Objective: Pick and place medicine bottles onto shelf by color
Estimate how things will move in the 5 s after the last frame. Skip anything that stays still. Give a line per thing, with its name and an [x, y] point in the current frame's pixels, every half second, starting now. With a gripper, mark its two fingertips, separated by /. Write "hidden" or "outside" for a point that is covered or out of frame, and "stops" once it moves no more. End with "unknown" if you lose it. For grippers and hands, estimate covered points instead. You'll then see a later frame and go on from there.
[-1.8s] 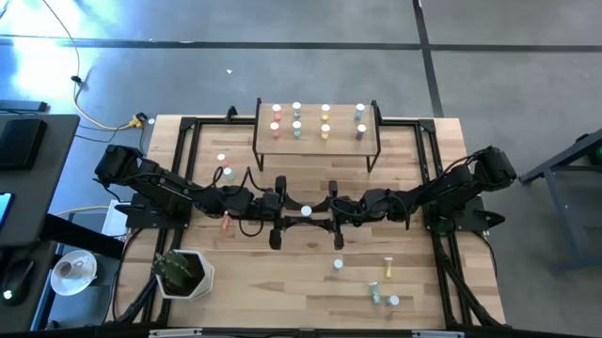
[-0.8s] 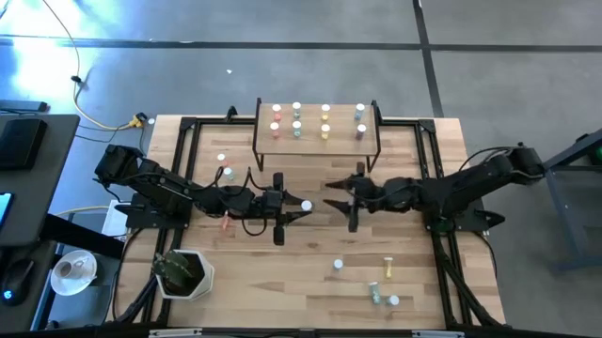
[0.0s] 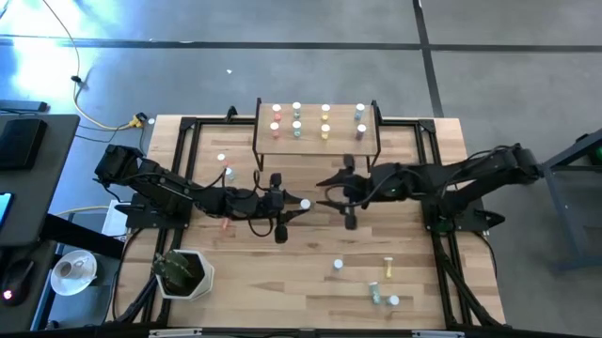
yellow bottle with white cap: [306, 206] [306, 205] [306, 204] [306, 203] [306, 201] [306, 201] [308, 198] [316, 168] [325, 137] [330, 124] [331, 136]
robot's left gripper: [309, 203]/[310, 209] [309, 203]/[310, 210] [309, 200]/[310, 207] [310, 198]/[311, 205] [310, 198]/[311, 205] [310, 196]/[312, 204] [307, 186]/[311, 201] [304, 181]/[308, 196] [296, 177]/[299, 193] [290, 180]/[293, 197] [288, 183]/[291, 199]
robot's right gripper: [316, 201]/[316, 186] [304, 212]/[303, 198] [302, 209]/[302, 195] [302, 207]/[302, 194] [302, 206]/[302, 196] [302, 204]/[302, 197] [304, 200]/[304, 193] [308, 181]/[308, 174] [318, 139]/[320, 132] [327, 112]/[330, 107] [326, 135]/[328, 129]

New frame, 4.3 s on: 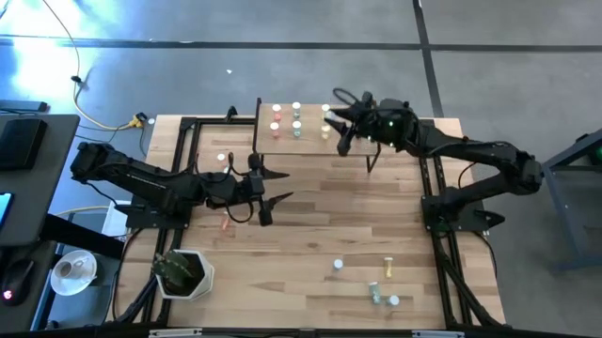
yellow bottle with white cap: [330, 119] [331, 131] [330, 139] [329, 141] [327, 144] [328, 142] [325, 144] [325, 141] [326, 139] [327, 137] [329, 133]
robot's right gripper: [324, 118]/[328, 112] [327, 126]/[330, 121] [325, 149]/[328, 144] [323, 143]/[325, 138] [322, 143]/[324, 138] [323, 142]/[325, 137] [320, 144]/[322, 139] [321, 140]/[323, 135] [321, 139]/[324, 133] [323, 135]/[325, 130] [324, 132]/[327, 127]

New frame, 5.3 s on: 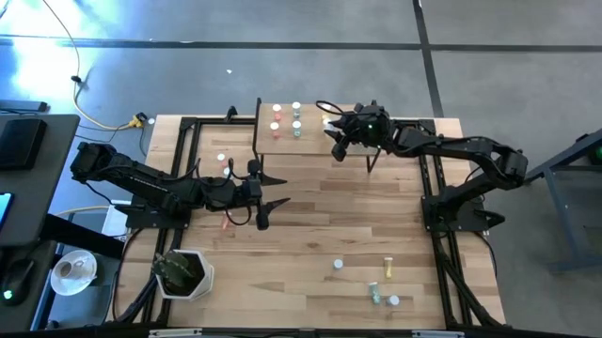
yellow bottle with white cap: [329, 131] [329, 130] [328, 131] [325, 134] [333, 137] [343, 137] [333, 136] [326, 137] stops
robot's right gripper: [324, 130]/[327, 125] [324, 128]/[327, 122] [321, 132]/[323, 127] [322, 137]/[325, 132] [322, 135]/[324, 129] [343, 138]/[345, 133] [322, 134]/[325, 129] stops

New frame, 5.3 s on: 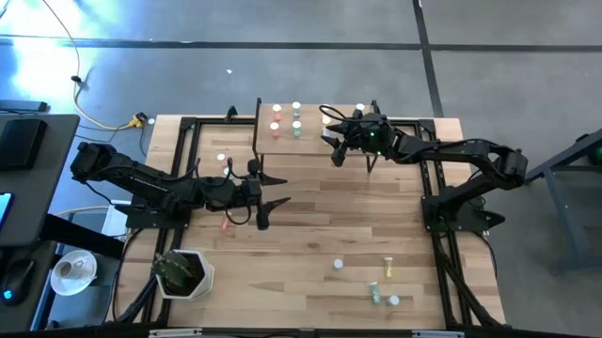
robot's left gripper: [288, 182]/[291, 198] [288, 182]/[291, 198] [284, 178]/[288, 193] [258, 171]/[266, 183] [232, 169]/[242, 179] [219, 167]/[231, 172] [218, 171]/[231, 174] [221, 171]/[233, 173] stops
robot's right gripper: [321, 136]/[325, 128] [322, 133]/[326, 124] [327, 147]/[331, 138] [335, 170]/[337, 160] [336, 175]/[338, 165] stops

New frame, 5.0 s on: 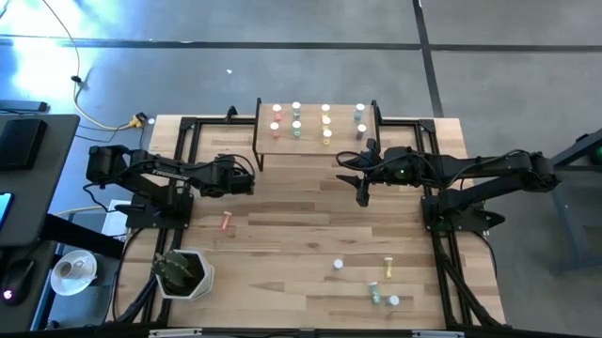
teal bottle with white cap: hidden hidden hidden hidden hidden [282, 137] [287, 138] [293, 140] [298, 141] hidden hidden
robot's left gripper: [225, 170]/[231, 172] [225, 170]/[231, 172] [232, 175]/[238, 177] [256, 170]/[261, 174] [272, 145]/[276, 152] [279, 128]/[283, 134] [289, 141]/[293, 147] [293, 136]/[297, 143] stops

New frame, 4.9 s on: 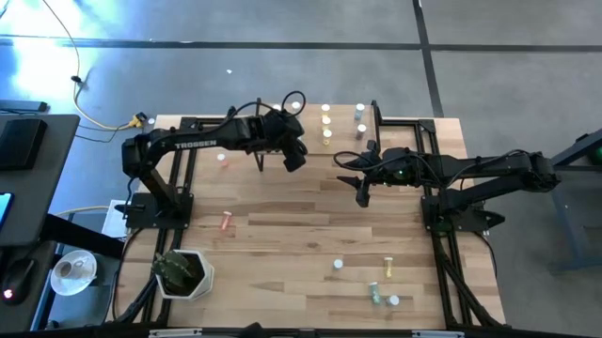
robot's left gripper: [296, 137]/[299, 143] [295, 137]/[299, 143] [296, 137]/[300, 146] [296, 133]/[301, 142] [296, 127]/[301, 137] [291, 133]/[295, 143] [278, 156]/[281, 167] [283, 182]/[286, 193] [284, 192]/[286, 202] stops
robot's right gripper: [337, 177]/[339, 167] [337, 177]/[339, 167] [337, 177]/[339, 167] [337, 177]/[339, 167] [337, 177]/[339, 167] [337, 176]/[339, 166] [341, 173]/[343, 163] [357, 197]/[358, 187] [375, 225]/[377, 216] [388, 255]/[390, 245] [400, 276]/[401, 266]

